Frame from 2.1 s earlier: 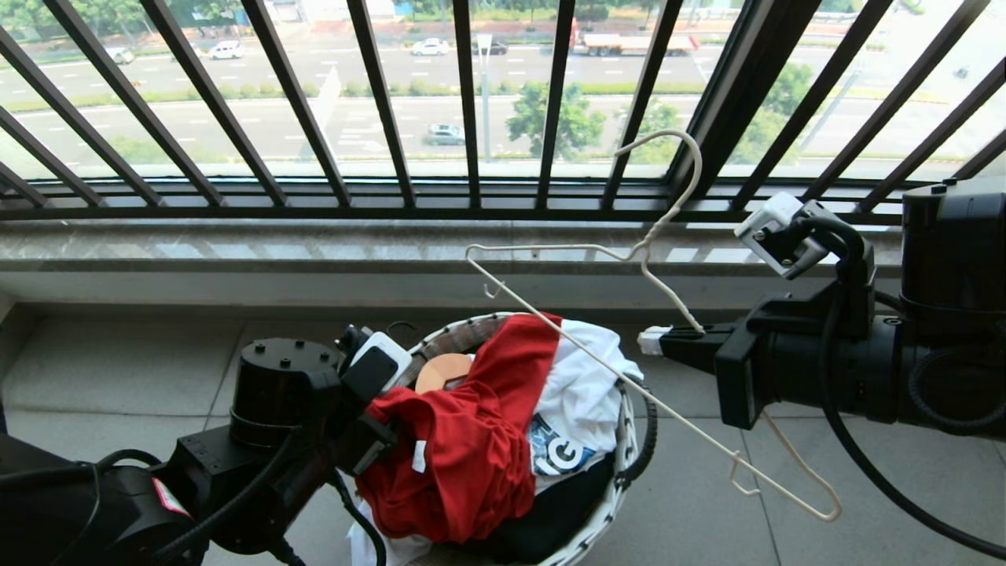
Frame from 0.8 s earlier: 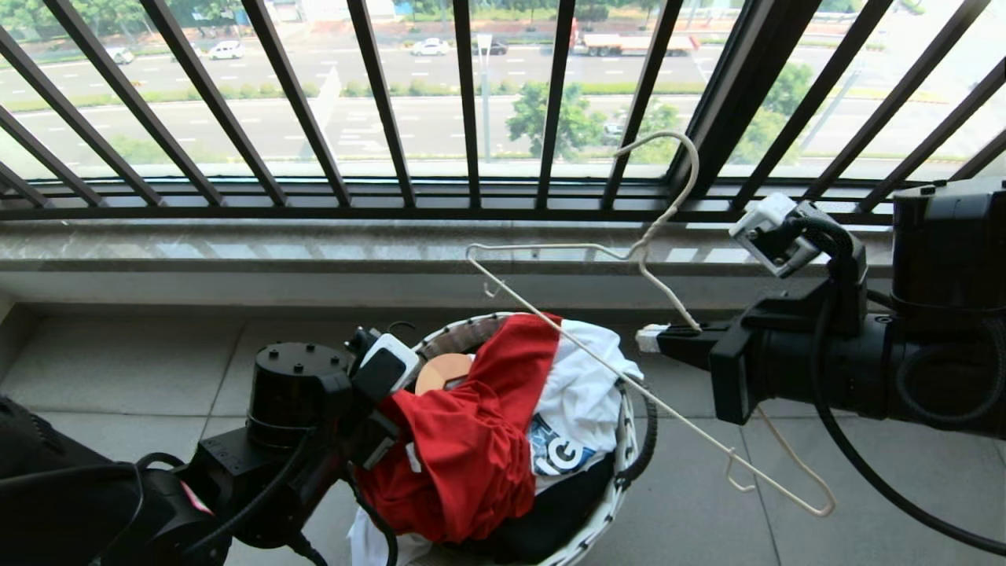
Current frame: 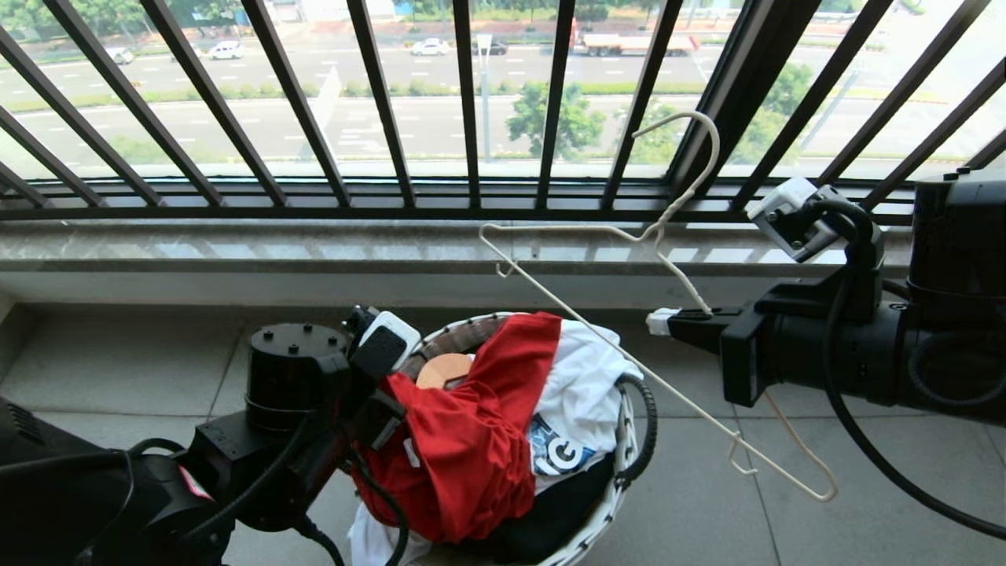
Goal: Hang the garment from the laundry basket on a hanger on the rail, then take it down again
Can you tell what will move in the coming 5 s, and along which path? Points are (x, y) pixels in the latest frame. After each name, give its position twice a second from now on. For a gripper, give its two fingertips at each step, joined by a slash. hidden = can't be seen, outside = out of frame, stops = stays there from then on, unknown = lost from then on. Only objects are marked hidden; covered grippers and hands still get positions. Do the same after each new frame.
white wire hanger: (662, 307) (670, 309) (695, 321) (728, 339) (736, 375) (696, 424) (651, 442) (627, 425) (641, 404) (670, 362) (689, 359)
red T-shirt: (462, 435) (459, 432) (456, 429) (454, 426) (454, 424) (455, 423) (454, 419) (453, 414) (454, 409) (461, 407) (460, 399)
robot's left gripper: (379, 365)/(382, 367) (375, 341)/(379, 343) (376, 344)/(380, 345) (371, 323)/(375, 324) (393, 316)/(397, 317) (399, 312)/(403, 313) (398, 294)/(403, 295) (396, 284)/(401, 285) (392, 285)/(397, 286) (429, 288)/(433, 290) (437, 274)/(442, 277)
robot's right gripper: (655, 324)/(658, 321) (662, 330)/(664, 328) (664, 342)/(666, 339) (707, 354)/(710, 351) (767, 406)/(768, 400) (743, 493)/(742, 485) (696, 489)/(696, 482) (660, 482)/(661, 476) (660, 436)/(662, 431) (678, 395)/(680, 391) (690, 431)/(691, 425)

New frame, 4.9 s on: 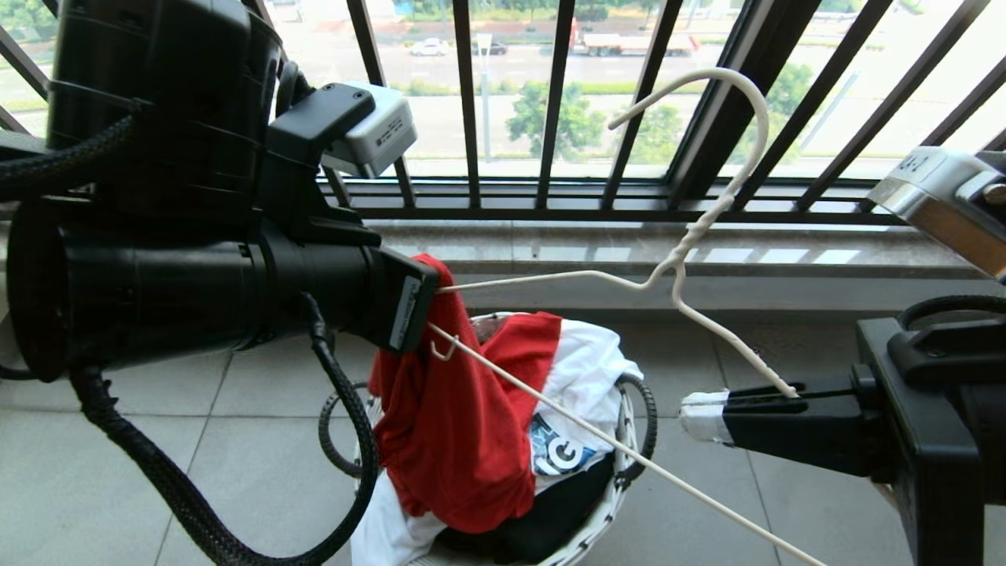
white wire hanger: (689, 360) (691, 355) (693, 355) (680, 344) (666, 306) (660, 289) (653, 285) (645, 275) (637, 269) (630, 267) (622, 265)
red T-shirt: (461, 399) (458, 393) (456, 389) (453, 380) (458, 360) (464, 349) (481, 345) (510, 337) (523, 331) (521, 328) (519, 324)
robot's left gripper: (435, 273)/(439, 276) (450, 252)/(455, 255) (456, 253)/(460, 256) (496, 237)/(501, 240) (547, 212)/(553, 215) (504, 166)/(510, 169) (573, 152)/(579, 155) (654, 159)/(662, 163) (714, 153)/(723, 156) (729, 167)/(738, 170) (696, 163)/(766, 189)
robot's right gripper: (691, 425)/(692, 420) (696, 429)/(697, 423) (685, 420)/(686, 413) (678, 400)/(679, 394) (663, 362)/(665, 357) (668, 332)/(671, 328) (655, 332)/(657, 328) (645, 306)/(648, 303) (628, 294)/(631, 292) (608, 309)/(610, 307) (604, 310)/(607, 307)

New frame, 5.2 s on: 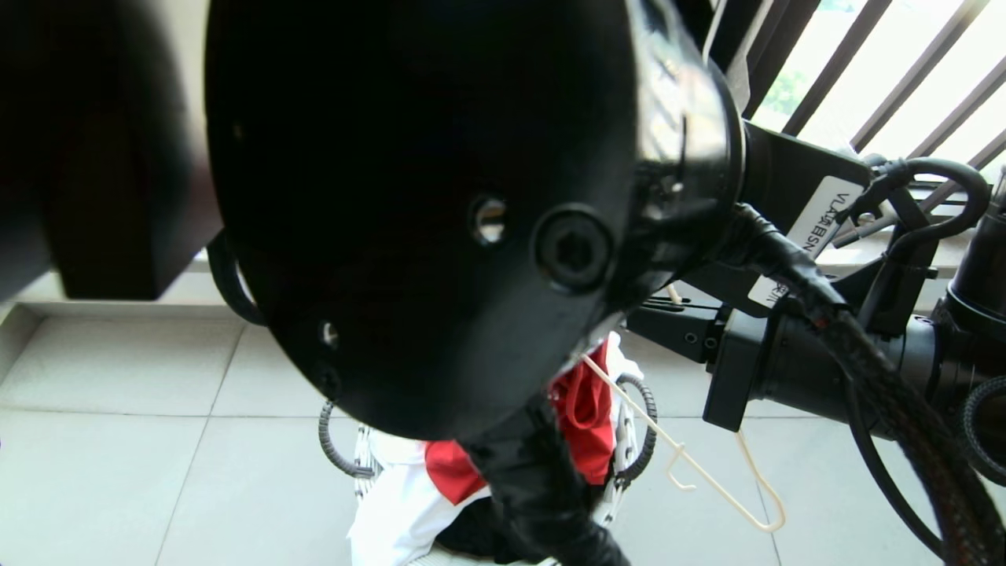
white wire hanger: (619, 264) (612, 266) (603, 273) (593, 281) (583, 289) (559, 304) (534, 319) (507, 313) (482, 352) (464, 389) (453, 409)
red T-shirt: (519, 322) (519, 323) (517, 324) (515, 325) (512, 325) (496, 337) (479, 349) (457, 348) (438, 374) (419, 394) (408, 402)
robot's left gripper: (674, 155)/(786, 198) (598, 220)/(740, 309) (535, 263)/(675, 379) (463, 309)/(536, 367) (340, 330)/(343, 333) (343, 362)/(344, 365) (341, 379)/(342, 382) (312, 369)/(313, 373) (320, 366)/(321, 369) (308, 364)/(315, 433) (285, 342)/(286, 486)
robot's right gripper: (605, 309)/(607, 307) (607, 303)/(610, 300) (607, 300)/(610, 298) (604, 305)/(607, 303) (580, 326)/(582, 323) (577, 326)/(577, 323) (569, 393)/(568, 389) (552, 413)/(550, 407) (524, 471)/(522, 464) (511, 504)/(509, 496) (498, 538)/(496, 529)

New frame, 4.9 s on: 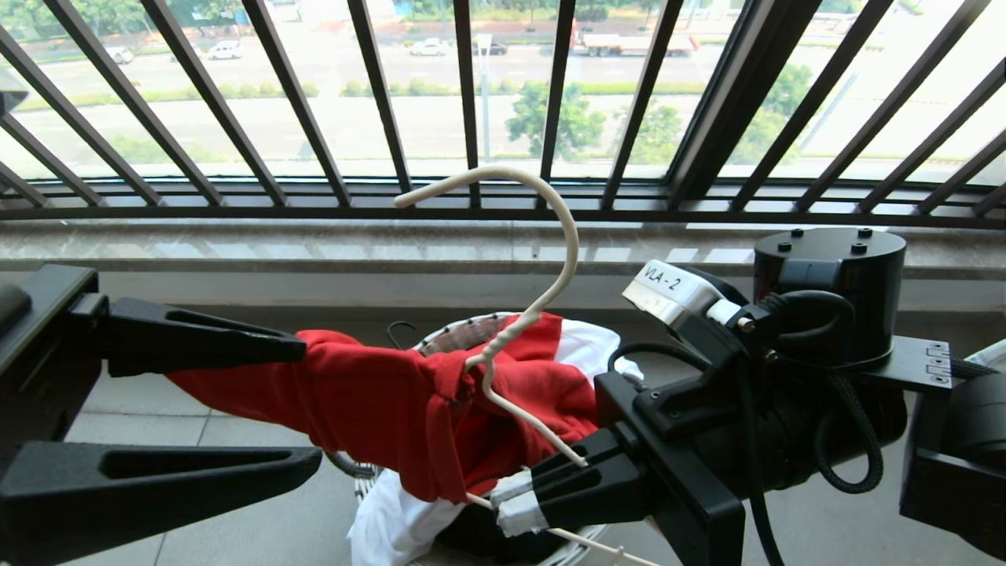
white wire hanger: (456, 409) (445, 410) (448, 410) (449, 404) (454, 393) (454, 398) (450, 419) (446, 412) (439, 377) (412, 338) (369, 318)
red T-shirt: (413, 402) (396, 401) (399, 401) (401, 398) (401, 397) (396, 410) (384, 443) (377, 444) (378, 424) (369, 405) (348, 397)
robot's left gripper: (296, 349)/(303, 474) (284, 306)/(285, 473) (366, 319)/(397, 474) (402, 320)/(443, 455) (408, 337)/(445, 479) (412, 366)/(437, 470) (422, 408)/(425, 421) (425, 396)/(428, 409) (427, 381)/(430, 393) (410, 337)/(414, 349) (342, 345)/(346, 354)
robot's right gripper: (502, 532)/(500, 523) (495, 537)/(494, 528) (497, 534)/(495, 525) (504, 516)/(502, 507) (511, 494)/(509, 486) (519, 473)/(517, 465) (522, 460)/(520, 452) (525, 455)/(521, 438) (550, 432)/(535, 357) (583, 314)/(587, 265) (590, 260)/(606, 246)

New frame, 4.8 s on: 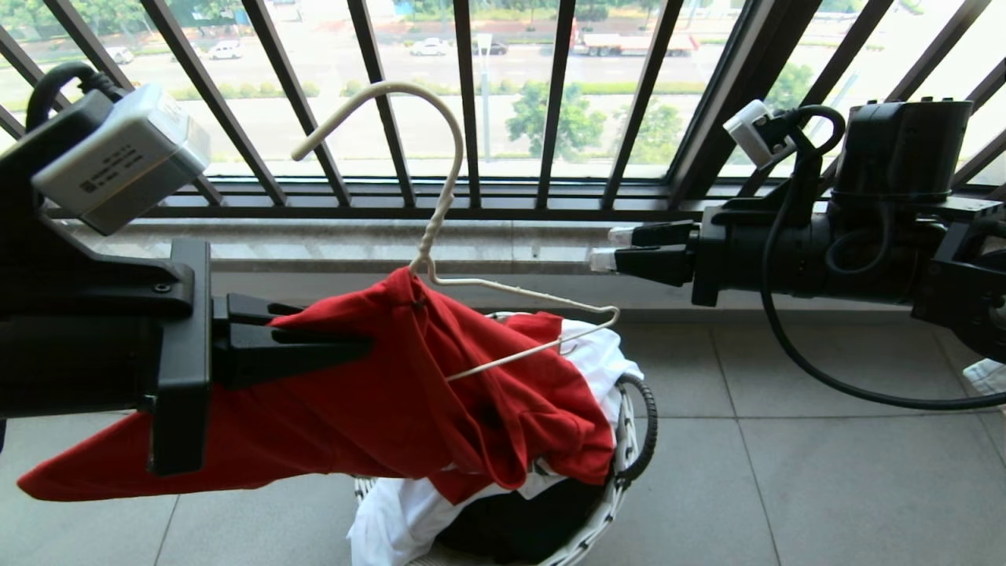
white wire hanger: (383, 324) (349, 307) (349, 267) (351, 258) (352, 248) stops
red T-shirt: (355, 401) (339, 390) (336, 368) (337, 362) stops
robot's left gripper: (365, 333)/(369, 343) (331, 313)/(336, 321) (332, 271)/(337, 277) (335, 256)/(341, 262) stops
robot's right gripper: (596, 259)/(614, 236) (576, 273)/(577, 273) (571, 311)/(572, 310) (498, 405)/(514, 388) (468, 462)/(518, 405) (458, 443)/(523, 381) (466, 417)/(537, 358) (487, 393)/(562, 334) (472, 386)/(551, 328) stops

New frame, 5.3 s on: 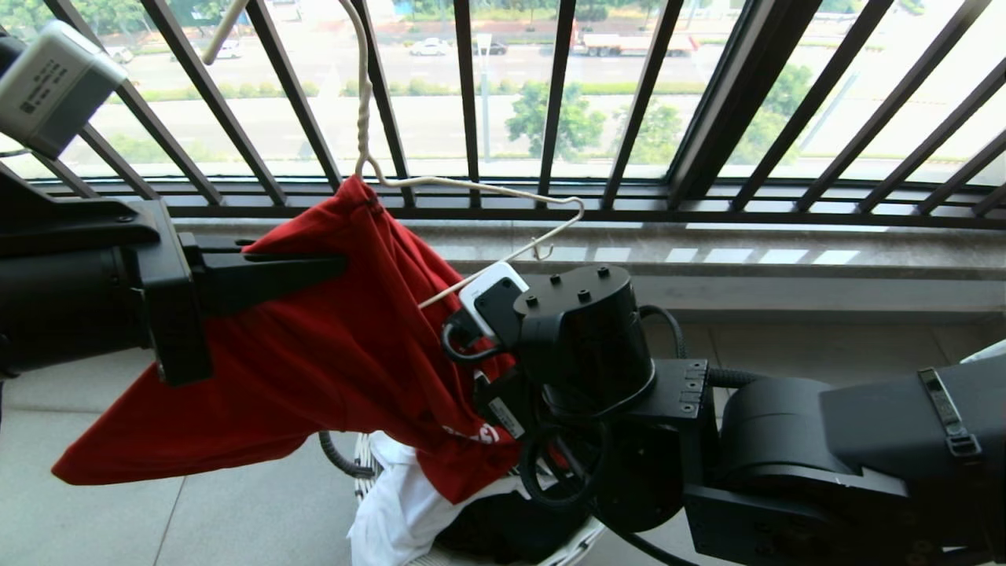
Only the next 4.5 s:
robot's right gripper: (478, 377)/(557, 314) (498, 359)/(577, 297) (504, 349)/(584, 289) (517, 333)/(598, 276) (507, 345)/(585, 288) (509, 347)/(563, 305) (521, 321)/(522, 320) (546, 293)/(547, 292) (547, 275)/(548, 274) (558, 263)/(559, 263)

